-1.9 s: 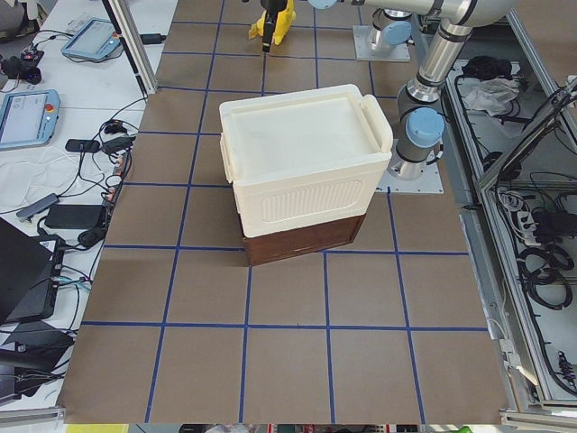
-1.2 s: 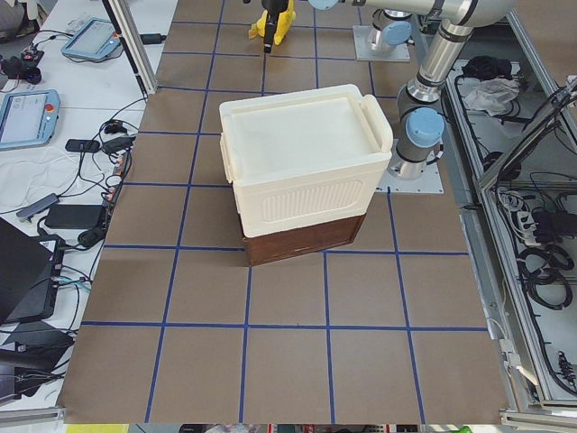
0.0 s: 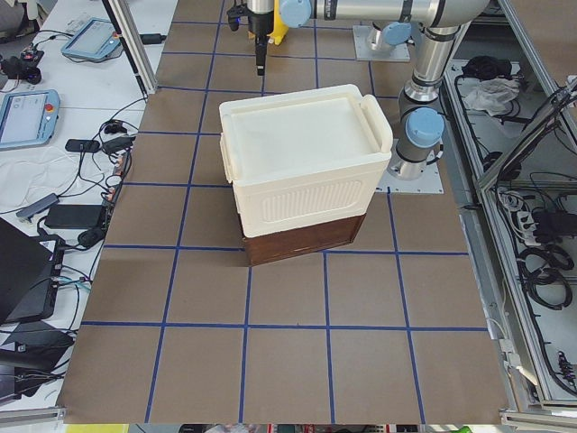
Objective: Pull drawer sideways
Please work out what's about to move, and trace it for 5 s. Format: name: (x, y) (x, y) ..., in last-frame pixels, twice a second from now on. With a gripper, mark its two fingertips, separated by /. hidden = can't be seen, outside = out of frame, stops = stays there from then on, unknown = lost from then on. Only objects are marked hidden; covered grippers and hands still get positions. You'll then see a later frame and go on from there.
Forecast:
black robot gripper: (261, 76)/(261, 70) (259, 104)/(258, 97) (256, 132)/(256, 123) (261, 145)/(260, 136) (268, 154)/(266, 145) (271, 160)/(270, 151) (273, 163)/(271, 154) stops

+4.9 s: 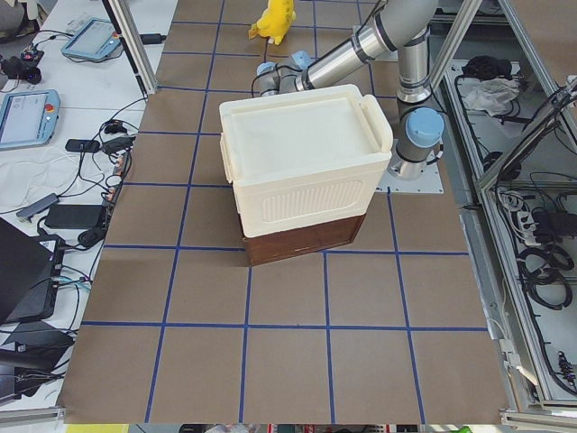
black robot gripper: (273, 161)/(272, 157) (273, 161)/(272, 157) (273, 160)/(272, 157) (273, 160)/(272, 157) (273, 155)/(272, 152) (272, 150)/(271, 147) (273, 144)/(272, 142) (274, 140)/(273, 137) (274, 137)/(273, 134) stops

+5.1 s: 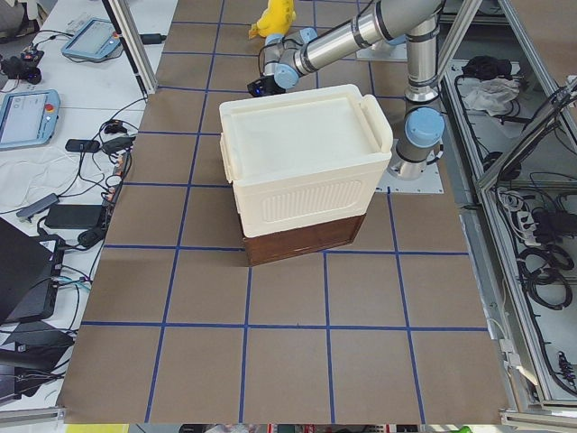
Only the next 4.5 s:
black robot gripper: (276, 138)/(274, 131) (276, 138)/(274, 131) (276, 139)/(274, 131) (275, 137)/(274, 129) (274, 132)/(272, 124) (276, 109)/(273, 101) (280, 81)/(277, 72) (278, 64)/(277, 57) (271, 61)/(270, 55) (262, 63)/(263, 58)

